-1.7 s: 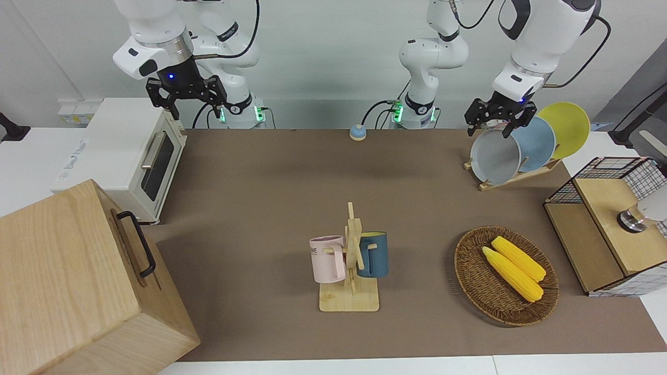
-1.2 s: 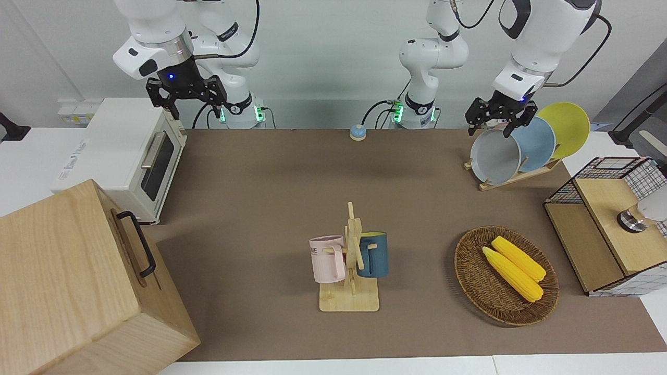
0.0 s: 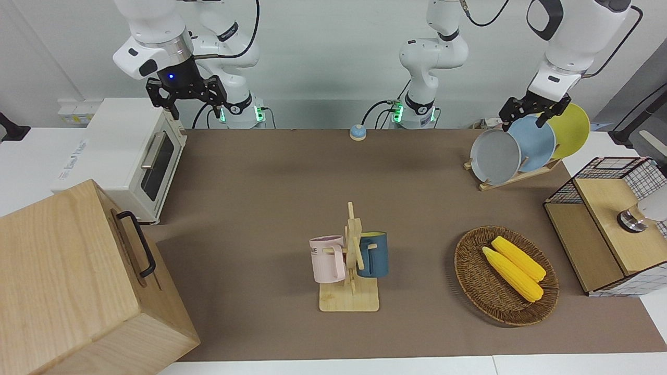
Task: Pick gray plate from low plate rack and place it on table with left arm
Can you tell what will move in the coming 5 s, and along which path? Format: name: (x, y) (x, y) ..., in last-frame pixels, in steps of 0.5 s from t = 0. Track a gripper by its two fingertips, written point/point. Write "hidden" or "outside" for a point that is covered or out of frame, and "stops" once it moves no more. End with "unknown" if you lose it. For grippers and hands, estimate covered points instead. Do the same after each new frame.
gray plate: (495, 156) (495, 156) (495, 156) (495, 156) (495, 156) (495, 156) (494, 156) (495, 153) (496, 148) (492, 142) (475, 136)
robot's left gripper: (505, 129)/(537, 125) (508, 128)/(538, 124) (503, 131)/(531, 126) (499, 135)/(525, 130) (494, 143)/(519, 138) (491, 148)/(516, 143) (498, 149)/(507, 147) (501, 148)/(504, 148) (503, 145)/(505, 145) (503, 130)/(506, 130) (484, 127)/(487, 126)

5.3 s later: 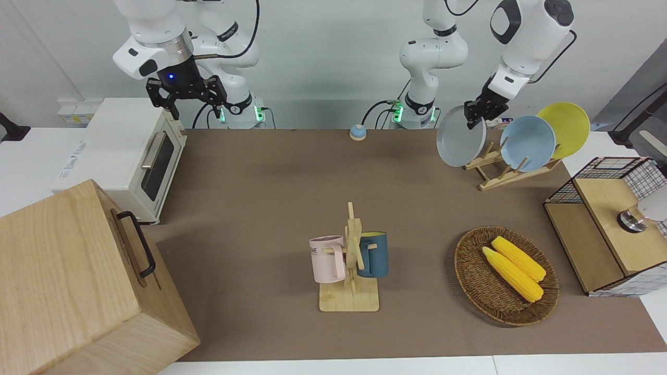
gray plate: (461, 135) (444, 142) (428, 149) (420, 154) (419, 157) (421, 162) (420, 166) stops
robot's left gripper: (468, 128)/(471, 127) (447, 132)/(449, 133) (434, 143)/(436, 144) (431, 152)/(433, 153) (430, 155)/(433, 156) (426, 155)/(439, 160) (432, 155)/(453, 162) (447, 156)/(471, 160) (464, 145)/(492, 146) (479, 126)/(510, 127) (478, 127)/(511, 128)

